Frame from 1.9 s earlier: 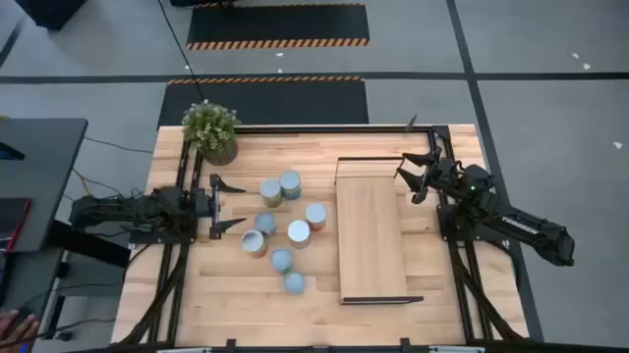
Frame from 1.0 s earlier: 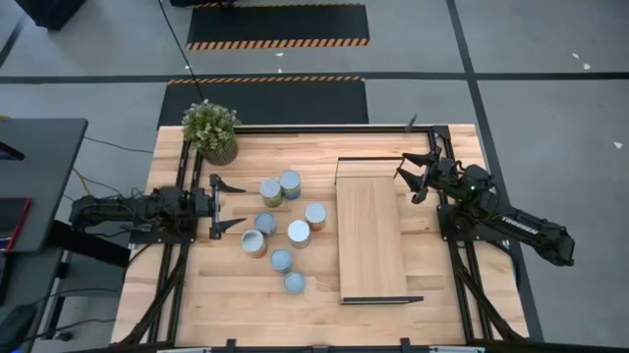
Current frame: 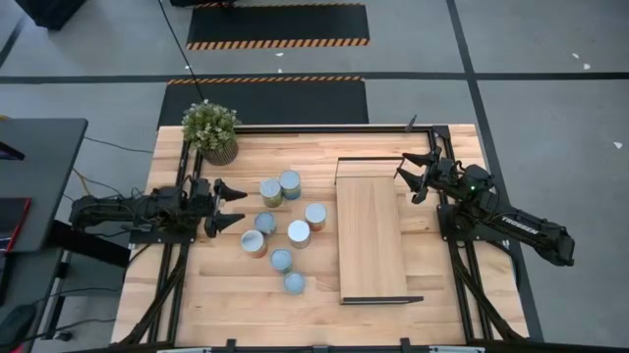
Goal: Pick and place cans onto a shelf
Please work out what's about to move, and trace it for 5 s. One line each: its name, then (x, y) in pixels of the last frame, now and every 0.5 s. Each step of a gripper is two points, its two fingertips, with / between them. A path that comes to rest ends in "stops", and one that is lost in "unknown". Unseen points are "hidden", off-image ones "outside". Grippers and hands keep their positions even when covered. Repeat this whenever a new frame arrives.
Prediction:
orange-labelled can: (254, 243) (254, 243) (254, 243) (254, 243) (254, 243) (254, 243) (254, 243) (255, 242) (263, 235) (271, 229) (291, 216)
robot's left gripper: (248, 196)/(245, 216) (242, 182)/(241, 201) (241, 173)/(245, 192) (253, 176)/(260, 197) (252, 203)/(255, 225) (228, 238)/(235, 257) (233, 237)/(240, 260) (252, 230)/(261, 252) (254, 232)/(261, 251) (258, 233)/(263, 252) (289, 196)/(292, 217)
robot's right gripper: (397, 167)/(402, 153) (404, 159)/(409, 146) (419, 146)/(422, 135) (408, 153)/(411, 139) (390, 183)/(389, 166) (387, 193)/(385, 175) (388, 195)/(386, 177) (388, 196)/(386, 177) (388, 195)/(386, 177) (386, 193)/(385, 174) (382, 193)/(381, 175)

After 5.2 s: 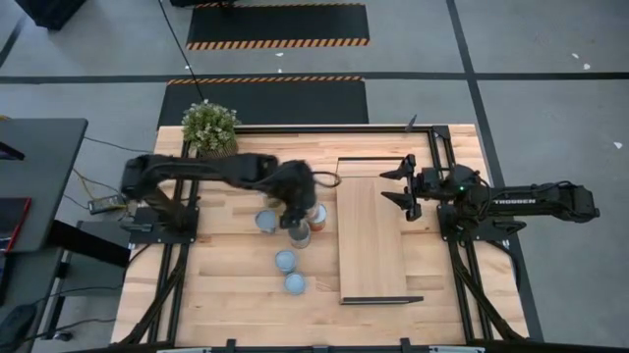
orange-labelled can: (307, 208) (345, 203) (358, 203) (359, 199) (360, 195) (361, 194) (361, 194) (361, 194) (361, 194) hidden hidden
robot's left gripper: (308, 190)/(308, 212) (347, 191)/(342, 211) (359, 193)/(354, 213) (359, 186)/(353, 210) (357, 173)/(351, 198) (345, 175)/(341, 202) (324, 190)/(322, 217) (305, 189)/(306, 216) (288, 184)/(292, 212) (281, 186)/(285, 213) (279, 193)/(283, 220)
robot's right gripper: (381, 191)/(380, 173) (375, 190)/(377, 174) (381, 179)/(387, 166) (379, 180)/(384, 166) (379, 187)/(382, 171) (376, 191)/(378, 174) (357, 192)/(361, 175) (344, 185)/(350, 169) (346, 183)/(352, 168) (361, 182)/(368, 167) (354, 184)/(360, 168)

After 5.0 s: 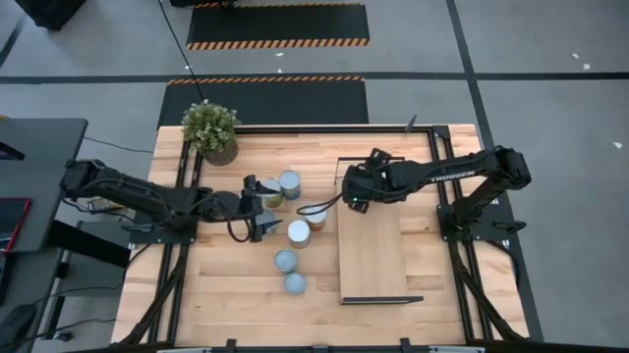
red-orange can: (316, 217) (316, 217) (316, 217) hidden hidden hidden hidden hidden hidden (350, 190) hidden
robot's left gripper: (279, 193)/(283, 220) (259, 178)/(265, 206) (249, 174)/(255, 201) stops
robot's right gripper: (354, 184)/(360, 168) (323, 211)/(324, 190) (313, 226)/(311, 199) (314, 227)/(310, 202) (316, 226)/(312, 203) (319, 217)/(315, 195) (335, 202)/(335, 179) (344, 199)/(347, 177) (354, 198)/(356, 174) (361, 200)/(363, 176) (363, 182)/(365, 158)

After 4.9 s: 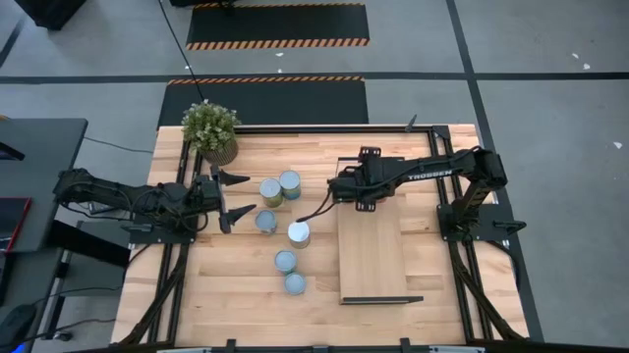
robot's right gripper: (363, 185)/(365, 161) (339, 189)/(344, 164) (332, 181)/(337, 158) (346, 190)/(352, 167) (364, 199)/(370, 175) (379, 203)/(387, 180) (395, 194)/(404, 172) (392, 190)/(400, 169) (388, 206)/(398, 184) (342, 215)/(351, 191) (312, 221)/(316, 195)

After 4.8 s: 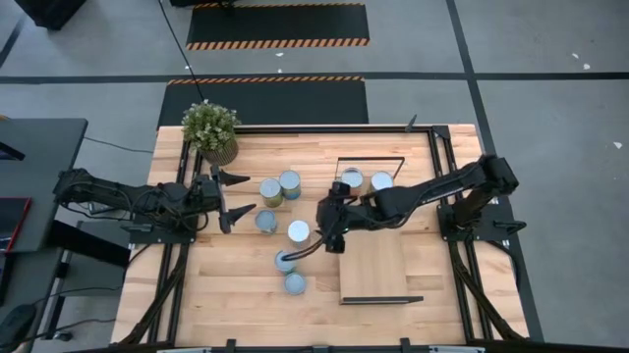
orange-labelled can: (380, 186) hidden hidden hidden (379, 187) (377, 187) (371, 193) (361, 203) stops
robot's right gripper: (316, 229)/(319, 203) (330, 206)/(337, 181) (346, 195)/(355, 171) (379, 177)/(394, 155) (386, 181)/(404, 164) (382, 181)/(400, 167) (375, 190)/(391, 175) (366, 203)/(380, 187) (356, 202)/(371, 185) (339, 198)/(351, 177) (308, 210)/(313, 185)

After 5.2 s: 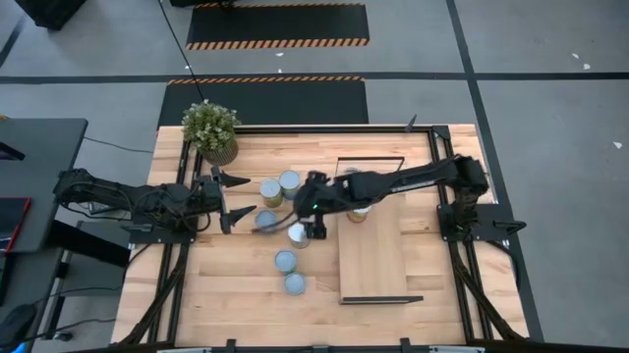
silver can with white lid: (299, 233) (299, 233) (299, 233) (299, 233) (299, 233) hidden hidden hidden hidden (381, 182) hidden
robot's right gripper: (299, 223)/(300, 198) (298, 245)/(292, 218) (298, 248)/(292, 222) (298, 245)/(293, 219) (300, 245)/(296, 221) (300, 233)/(298, 210) (310, 216)/(312, 192) (330, 205)/(334, 181) (359, 186)/(371, 165) (377, 185)/(391, 167) (375, 184)/(390, 169)

